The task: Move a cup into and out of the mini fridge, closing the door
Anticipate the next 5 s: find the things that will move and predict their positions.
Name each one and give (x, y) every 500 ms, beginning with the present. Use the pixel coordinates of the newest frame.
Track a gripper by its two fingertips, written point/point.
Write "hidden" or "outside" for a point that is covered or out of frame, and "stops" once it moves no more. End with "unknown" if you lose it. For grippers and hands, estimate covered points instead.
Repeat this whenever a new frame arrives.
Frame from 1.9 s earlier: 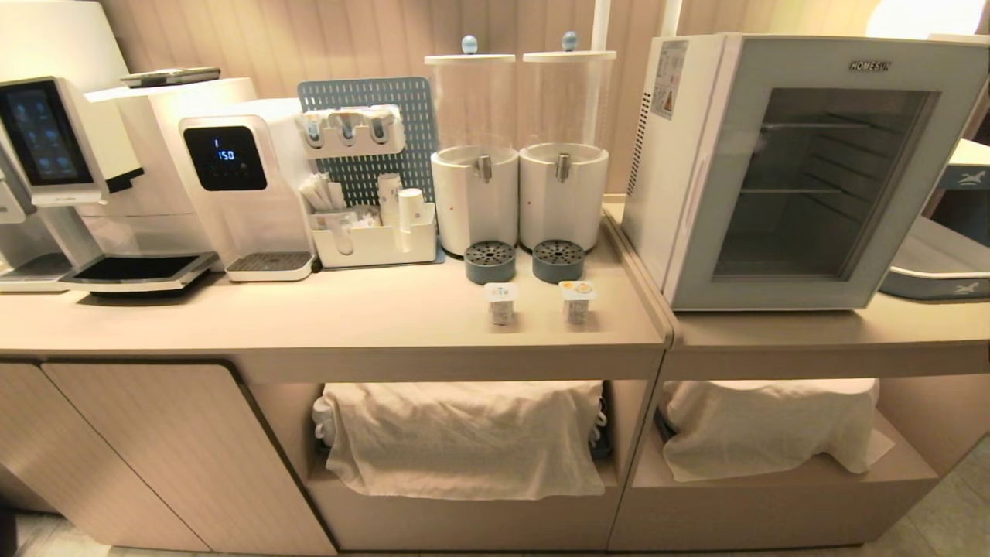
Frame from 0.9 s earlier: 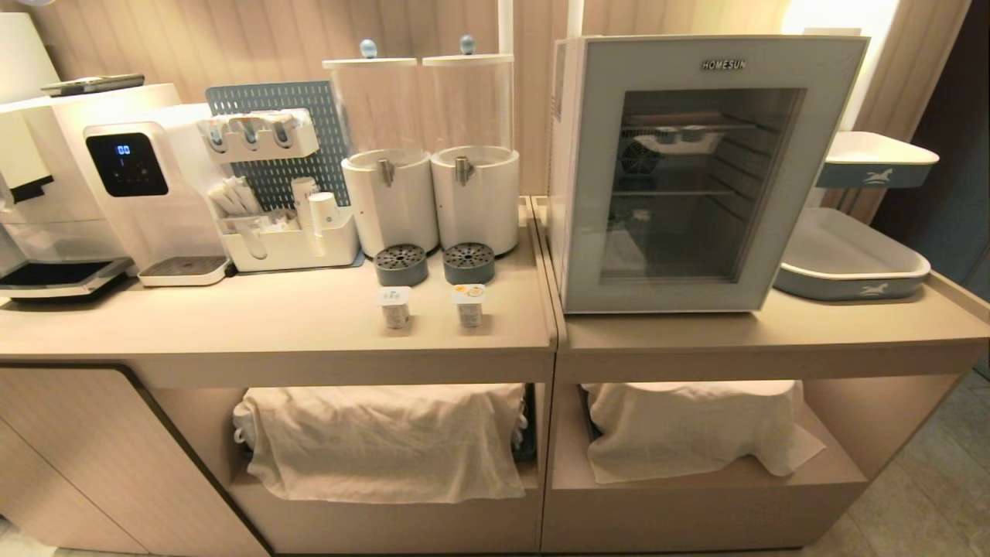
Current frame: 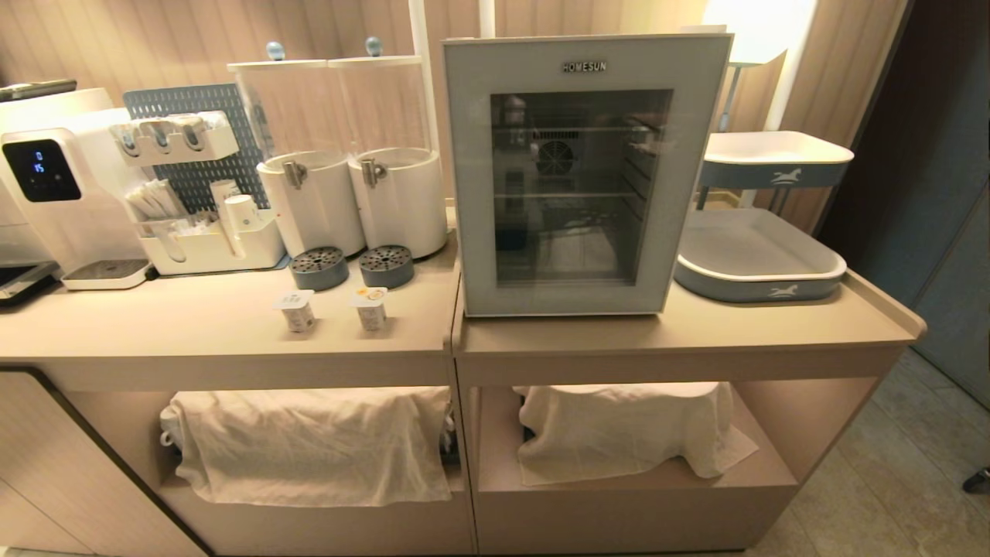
white yogurt cup with orange-printed lid: (371, 308) (361, 315) (346, 346) (339, 364) stops
mini fridge glass door: (575, 186) (570, 188) (581, 205) (591, 213) stops
robot's left gripper: outside outside outside outside outside outside outside (264, 157)/(223, 147) (346, 201)/(318, 205) (418, 223)/(416, 244) (459, 243)/(462, 266)

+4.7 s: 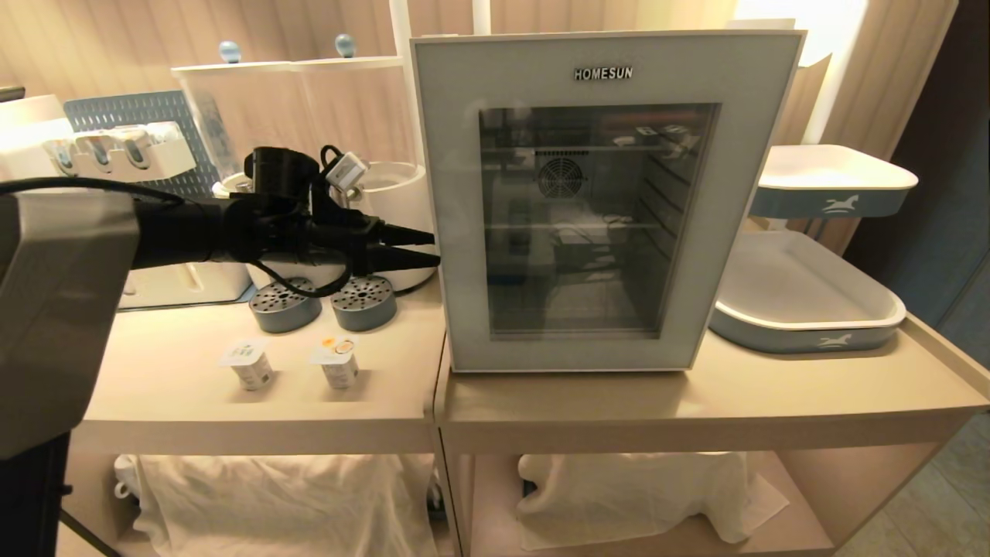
white yogurt cup with orange-printed lid: (339, 364) (339, 364) (339, 364) hidden (339, 364) (339, 364) (339, 364) (339, 364) (339, 364) (358, 363) (385, 363)
mini fridge glass door: (591, 213) (595, 215) (616, 233) (743, 266) (888, 281) (892, 243) (870, 224) (865, 222) (860, 220) (874, 219) (896, 218)
robot's left gripper: (437, 235)/(440, 256) (465, 247)/(468, 270) (473, 262)/(462, 288) (545, 375)/(500, 545) (339, 363)/(320, 469) outside outside outside outside outside outside

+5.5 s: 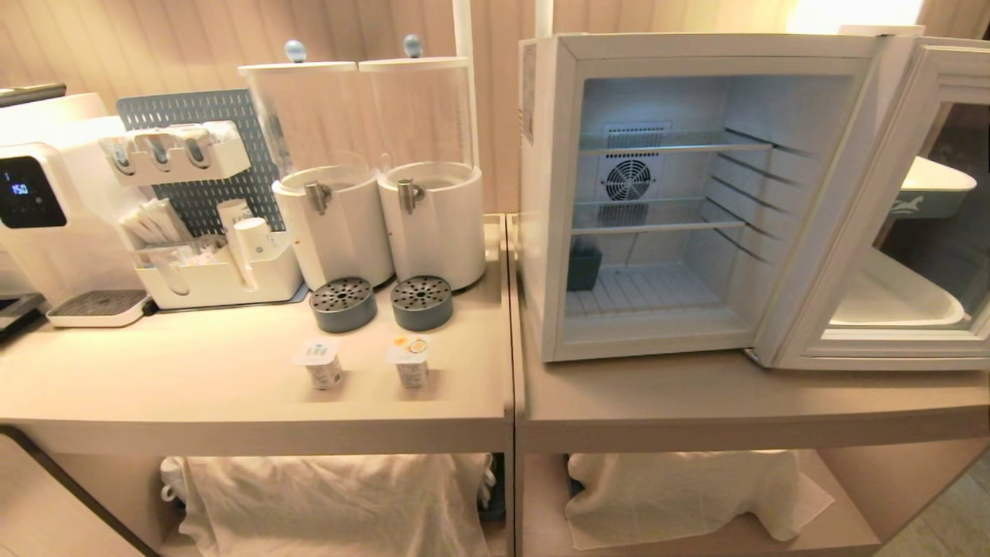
white yogurt cup with orange-printed lid: (410, 362) (472, 360) (535, 358) (598, 356) (630, 355) stops
mini fridge glass door: (916, 217) (947, 215) (978, 214) (988, 213) (988, 215) (988, 217) (988, 217) (988, 217) (988, 217) (988, 217) hidden
robot's right gripper: outside outside outside outside outside outside (798, 375)/(799, 374) (685, 433)/(708, 405) (650, 393)/(685, 360) (637, 375)/(676, 344) (617, 369)/(655, 336)

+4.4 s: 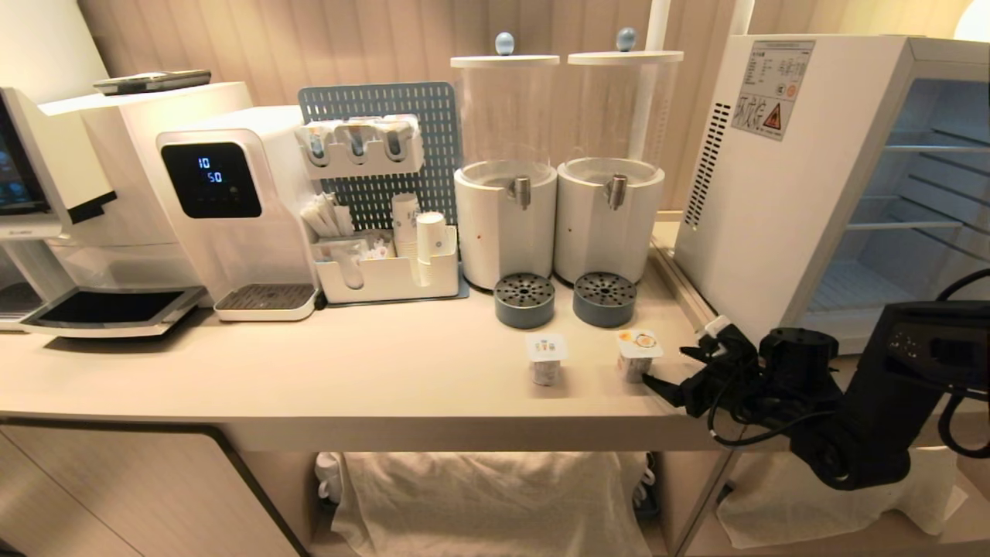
white yogurt cup with orange-printed lid: (637, 357) (635, 355) (633, 352) (681, 338) (761, 317) hidden hidden hidden hidden hidden hidden
robot's right gripper: (641, 378)/(680, 348) (620, 371)/(659, 338) (608, 362)/(647, 331) (618, 352)/(638, 336) (704, 316)/(725, 304) (722, 209)/(737, 194) outside stops

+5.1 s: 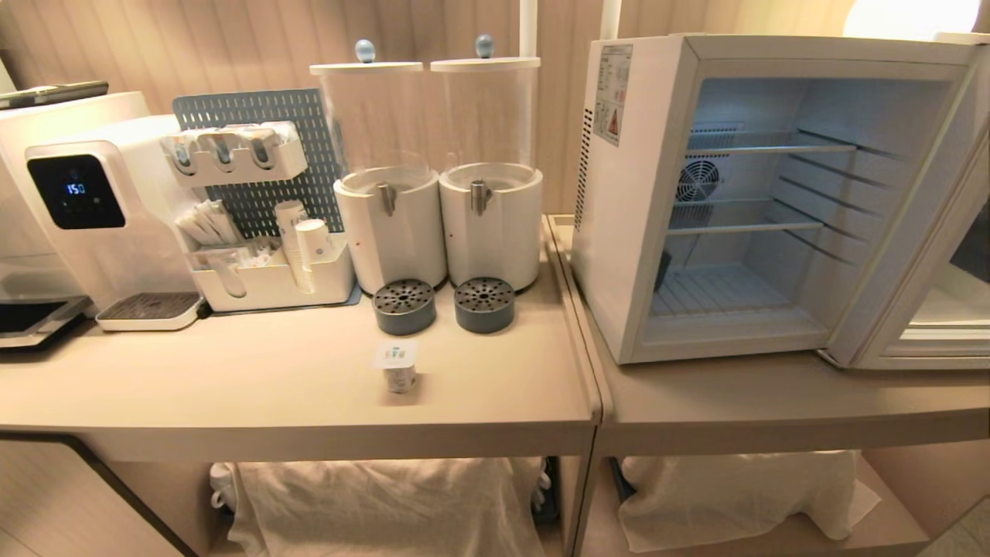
white yogurt cup with orange-printed lid: hidden hidden hidden hidden (962, 292) (791, 306) (703, 302) (675, 301) (665, 295) stops
mini fridge glass door: (971, 217) (927, 218) (921, 222) (933, 226) stops
robot's right gripper: outside outside outside outside (976, 285)/outside (743, 310)/(765, 304) (674, 298)/(696, 294) (653, 303)/(673, 299) (647, 306)/(666, 303) (643, 310)/(675, 306) (658, 322)/(703, 315)

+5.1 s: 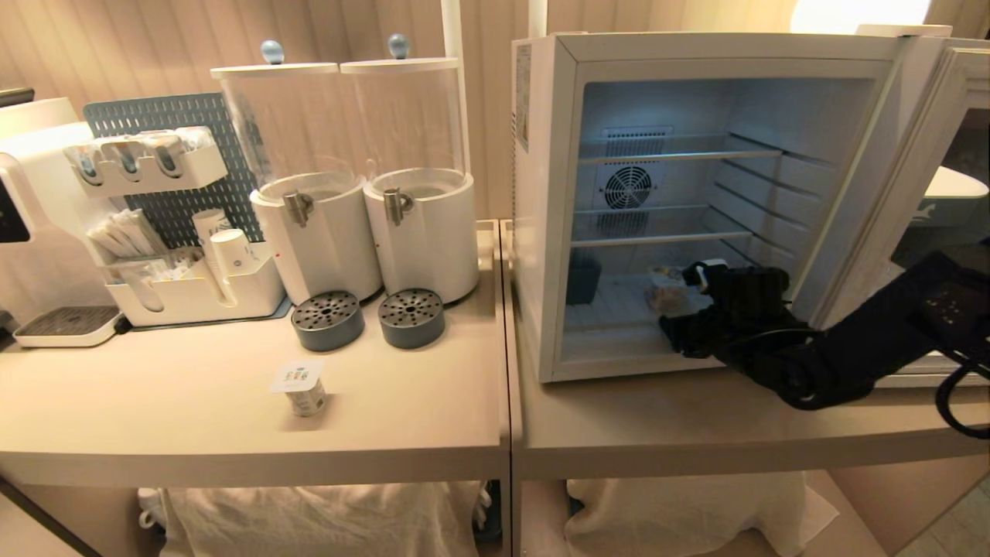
white yogurt cup with orange-printed lid: (667, 289) (667, 289) (667, 289) (667, 289) (667, 289) (676, 289) (698, 289) (756, 287) (813, 286) (866, 285) (922, 286)
mini fridge glass door: (933, 226) (933, 226) (933, 226) (933, 226) (933, 226) (940, 225) (956, 224) (987, 222) (988, 221) (988, 220) hidden
robot's right gripper: (661, 325)/(709, 316) (724, 322)/(779, 311) outside outside stops

